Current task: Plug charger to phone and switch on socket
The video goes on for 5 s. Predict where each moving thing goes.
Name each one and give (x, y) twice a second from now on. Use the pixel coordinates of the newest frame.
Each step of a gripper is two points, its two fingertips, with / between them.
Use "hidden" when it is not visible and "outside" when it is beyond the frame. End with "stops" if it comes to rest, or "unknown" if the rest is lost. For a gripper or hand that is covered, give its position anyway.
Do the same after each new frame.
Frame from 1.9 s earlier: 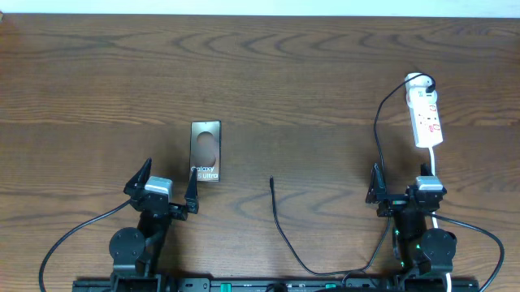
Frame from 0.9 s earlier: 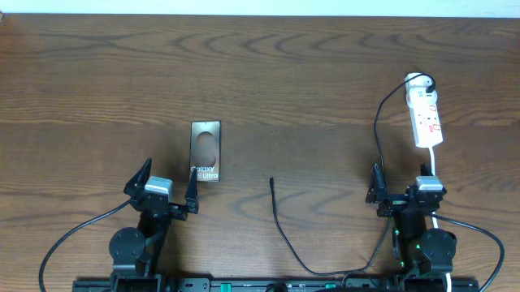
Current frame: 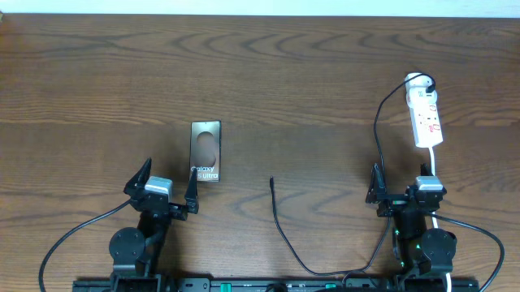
robot's left gripper: (155, 162)/(195, 171) (155, 162)/(195, 171) (155, 162)/(195, 171) (155, 162)/(195, 171) (155, 162)/(195, 171) (155, 162)/(195, 171) (155, 162)/(195, 171) (156, 165)/(196, 174) (148, 138)/(191, 147) (148, 112)/(190, 118) (151, 109)/(192, 111)

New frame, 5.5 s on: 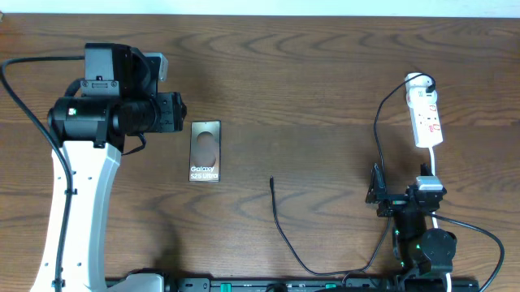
robot's left gripper: (158, 109)/(187, 110) (157, 114)/(200, 115) (170, 126)/(209, 126) (179, 128)/(217, 128) (182, 140)/(218, 141) (188, 141)/(224, 142) (187, 142)/(223, 143) (187, 145)/(222, 146) (187, 148)/(222, 148) stops

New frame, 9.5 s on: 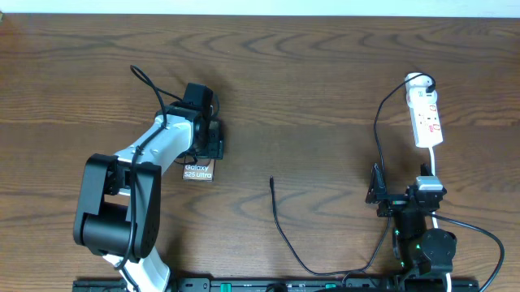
Galaxy smartphone: (201, 151) (201, 151) (201, 151) (201, 151) (200, 137) (203, 125) (206, 112) (199, 108) (194, 107) (194, 108) (179, 118)
robot's left gripper: (190, 151)/(216, 152) (190, 151)/(216, 152) (190, 151)/(216, 152) (190, 151)/(216, 152) (187, 135)/(214, 136) (195, 127)/(222, 122) (204, 119)/(215, 99) (194, 118)/(189, 86) (196, 119)/(189, 86) (196, 119)/(189, 86) (182, 134)/(181, 103)

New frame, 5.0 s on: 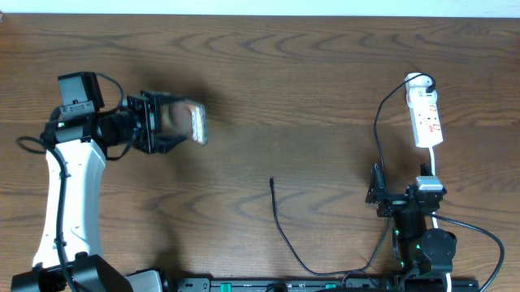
Galaxy smartphone: (179, 118) (169, 159) (170, 158) (171, 158) (171, 157) (171, 157) (171, 156) (171, 154) (171, 152) (185, 149) (187, 151)
robot's left gripper: (182, 134)/(181, 103) (160, 170)/(169, 141) (160, 170)/(171, 142) (160, 169)/(171, 141) (160, 169)/(171, 141) (161, 167)/(170, 139) (161, 168)/(170, 139) (162, 165)/(170, 136) (165, 165)/(170, 135) (181, 160)/(185, 131) (182, 164)/(187, 134)
robot's right gripper: (376, 166)/(420, 165) (376, 166)/(420, 165) (378, 162)/(423, 160) (356, 154)/(397, 139) (320, 126)/(325, 90) (294, 102)/(299, 100) (258, 105)/(269, 119) (228, 136)/(236, 129) (211, 152)/(218, 144) (195, 161)/(205, 156) (196, 157)/(205, 154)

